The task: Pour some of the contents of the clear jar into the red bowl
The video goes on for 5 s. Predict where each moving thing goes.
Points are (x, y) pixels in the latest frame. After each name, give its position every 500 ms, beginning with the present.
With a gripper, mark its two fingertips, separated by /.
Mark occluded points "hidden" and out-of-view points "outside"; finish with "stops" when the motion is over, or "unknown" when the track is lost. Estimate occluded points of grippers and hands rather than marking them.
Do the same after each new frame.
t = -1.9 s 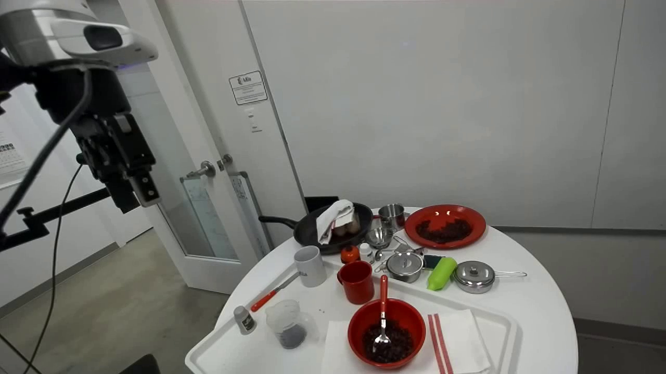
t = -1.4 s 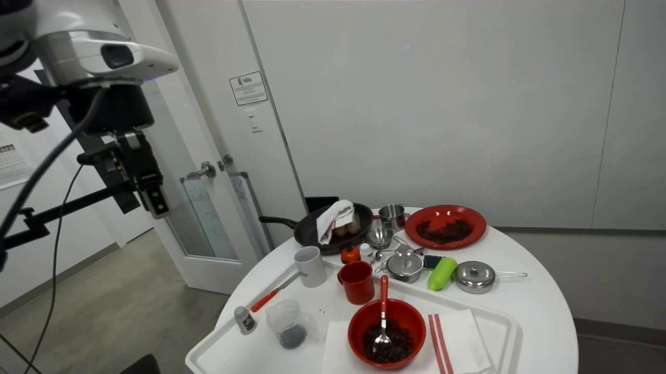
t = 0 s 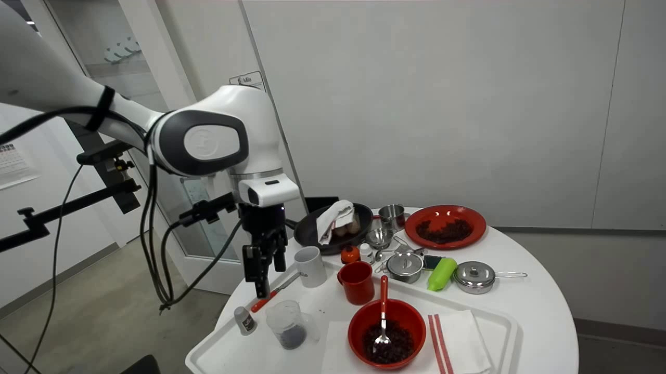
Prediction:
clear plastic measuring jar: (287, 324) (287, 324) (287, 324) (287, 324) (287, 324) (286, 325) (273, 328) (270, 325) (270, 321) (275, 307) (306, 301)
gripper: (266, 298)/(282, 273) (273, 306)/(290, 280) (270, 314)/(285, 290) (280, 316)/(287, 298) (296, 314)/(311, 295) (288, 329)/(306, 309) (285, 329)/(293, 318) (287, 327)/(291, 321) (289, 322)/(292, 316) (293, 303)/(295, 298) (331, 289)/(333, 284)

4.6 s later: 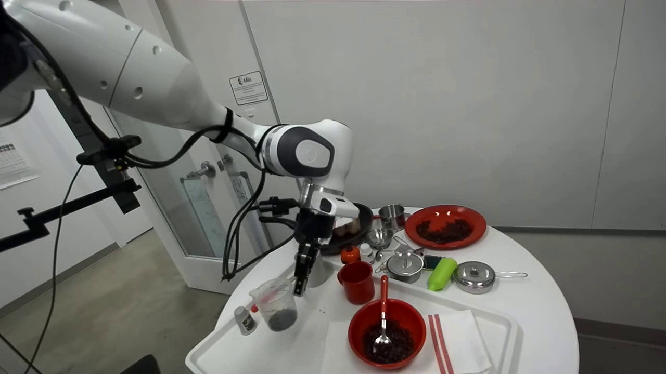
clear plastic measuring jar: (276, 304) (313, 300) (339, 293) (339, 284) (341, 283) (368, 294) (366, 299) (364, 302) (372, 294) (379, 286) (386, 279)
gripper: (298, 298)/(300, 294) (339, 289)/(341, 285) (364, 293)/(367, 287) (348, 268)/(354, 265) (347, 264)/(353, 262) (370, 273)/(379, 271) (367, 274)/(379, 272) (353, 272)/(367, 271) (352, 272)/(367, 271) (368, 262)/(381, 261) (369, 247)/(382, 245)

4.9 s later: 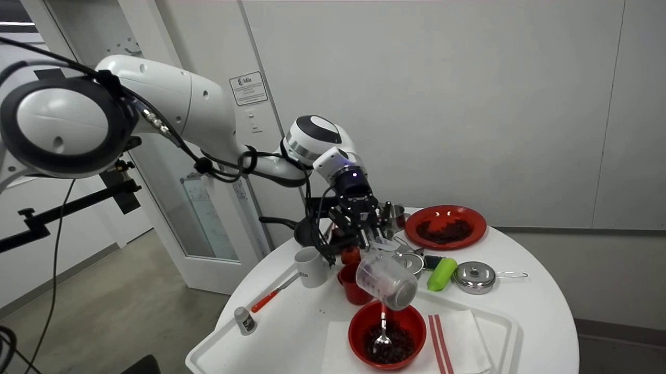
clear plastic measuring jar: (386, 279) (384, 278) (381, 276) (382, 270) (383, 270) (371, 286) (357, 296) (331, 274) (310, 274) (292, 298) (271, 309)
gripper: (370, 249)/(383, 247) (365, 244)/(379, 242) (361, 243)/(375, 242) (361, 237)/(375, 235) (362, 238)/(376, 237) (366, 258)/(377, 259) (358, 268)/(366, 270) (337, 242)/(343, 245) (323, 250)/(325, 252) (316, 280)/(315, 280) (290, 298)/(289, 295)

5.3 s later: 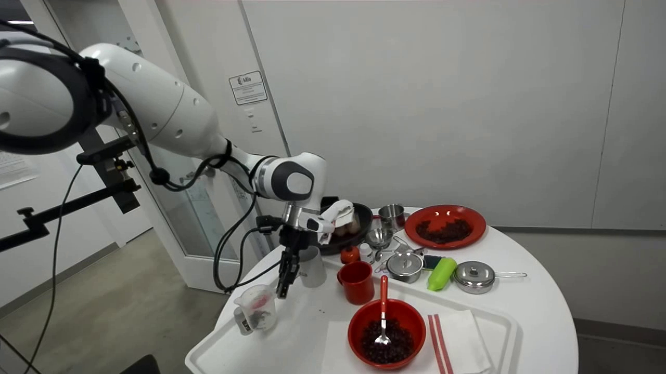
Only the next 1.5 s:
clear plastic measuring jar: (257, 309) (261, 316) (266, 323) (270, 329)
gripper: (282, 300)/(281, 296) (285, 309)/(285, 305) (288, 314)/(288, 307) (291, 315)/(291, 301)

